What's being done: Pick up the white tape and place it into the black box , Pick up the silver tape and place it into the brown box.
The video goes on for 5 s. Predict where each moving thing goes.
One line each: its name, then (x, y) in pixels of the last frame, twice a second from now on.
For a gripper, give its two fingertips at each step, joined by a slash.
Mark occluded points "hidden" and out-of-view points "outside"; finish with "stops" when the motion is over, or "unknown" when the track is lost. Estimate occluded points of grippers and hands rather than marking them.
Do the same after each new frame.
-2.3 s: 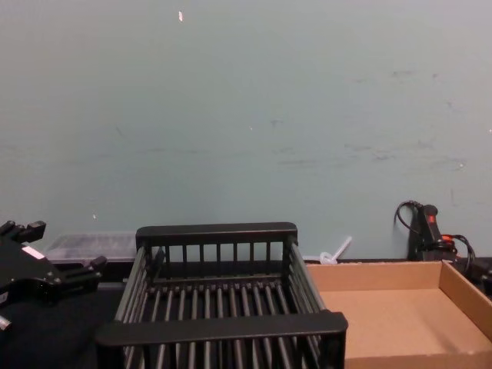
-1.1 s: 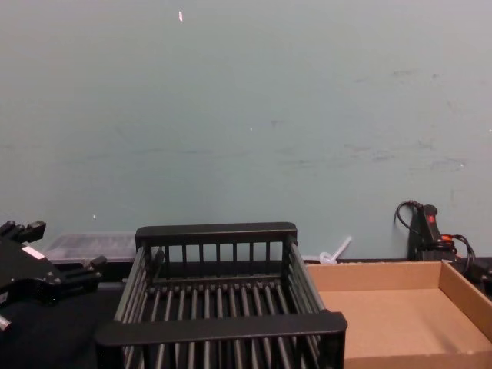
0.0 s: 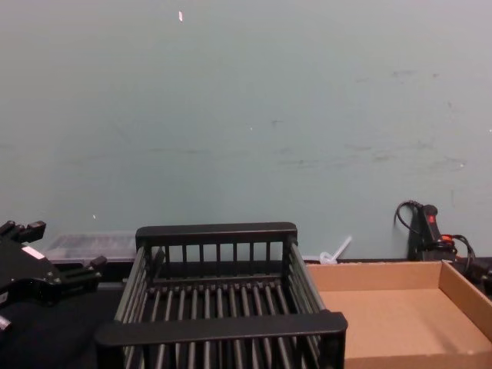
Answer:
right gripper: (466, 268)/(489, 259) (460, 265)/(487, 258) (445, 275)/(486, 266) outside outside outside outside outside outside outside outside

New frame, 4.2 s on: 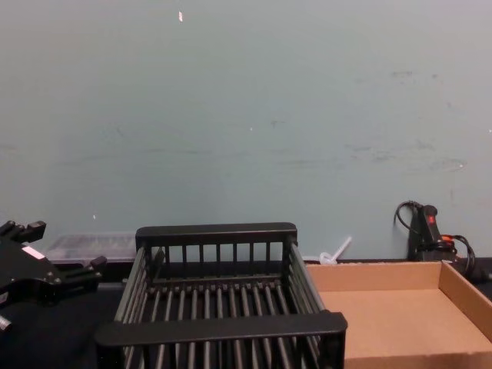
silver tape roll: hidden hidden hidden hidden hidden hidden (443, 316) (429, 280) (415, 287) (401, 294) (401, 304)
right gripper: outside outside outside outside outside outside (446, 297)/(458, 289) (433, 264)/(443, 258) (418, 272)/(429, 266) (404, 280)/(415, 274) (395, 282)/(423, 271)

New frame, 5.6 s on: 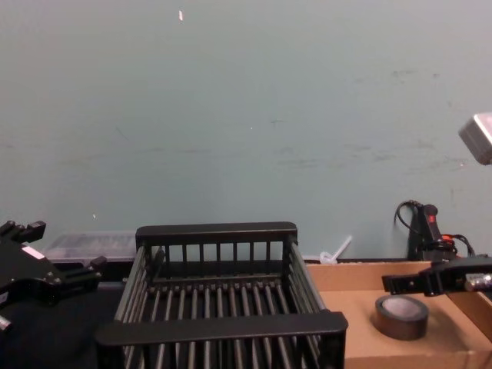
right gripper: (384, 284)/(432, 268) (388, 276)/(435, 258) (392, 269)/(439, 248) (402, 281)/(450, 254) (419, 329)/(462, 306) (403, 352)/(437, 345) (339, 366)/(370, 359) outside outside outside outside

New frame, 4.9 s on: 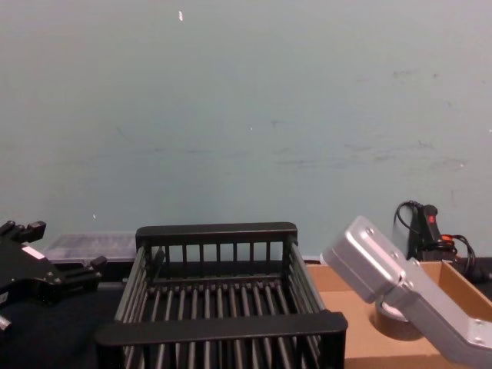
white tape roll: hidden hidden hidden hidden hidden hidden (261, 354) (266, 287) (257, 276) (248, 265) (242, 258)
right gripper: outside outside outside outside outside outside (274, 326)/(283, 316) (279, 260)/(288, 250) (272, 254)/(280, 245) (265, 247)/(272, 240) (259, 244)/(266, 238)

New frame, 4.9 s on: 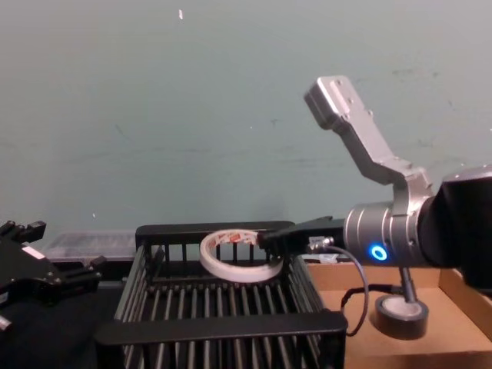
white tape roll: (241, 256) (244, 266) (249, 302) (251, 317) stops
right gripper: (259, 242)/(265, 236) (261, 253)/(268, 247) (251, 255)/(276, 242) (242, 258)/(284, 239) (266, 247)/(316, 226) (313, 225)/(367, 206) (360, 215)/(416, 197) (394, 247)/(452, 228) (395, 260)/(450, 242) stops

